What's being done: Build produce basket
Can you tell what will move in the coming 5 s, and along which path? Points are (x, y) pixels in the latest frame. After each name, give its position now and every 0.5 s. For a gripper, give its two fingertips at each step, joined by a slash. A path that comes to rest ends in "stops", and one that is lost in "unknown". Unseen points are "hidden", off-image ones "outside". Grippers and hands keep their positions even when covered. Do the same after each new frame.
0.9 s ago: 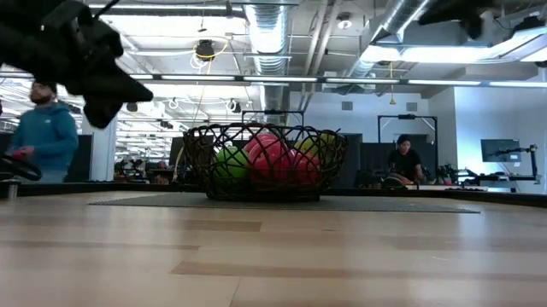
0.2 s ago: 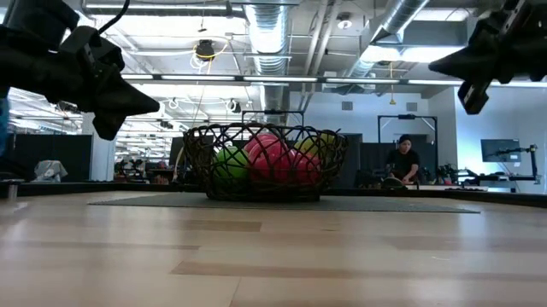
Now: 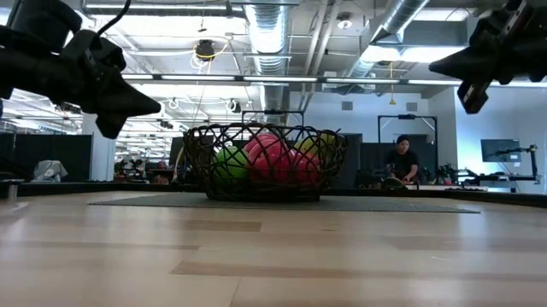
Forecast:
robot's left gripper: (159, 107)/(159, 107) (154, 105)/(154, 105) (144, 81)/(144, 81) (142, 73)/(142, 73) (146, 78)/(146, 78) stops
robot's right gripper: (433, 69)/(433, 69) (436, 77)/(436, 77) (443, 55)/(443, 55) (448, 52)/(448, 52) (433, 70)/(433, 70) (427, 85)/(427, 85) (425, 88)/(423, 92) stops

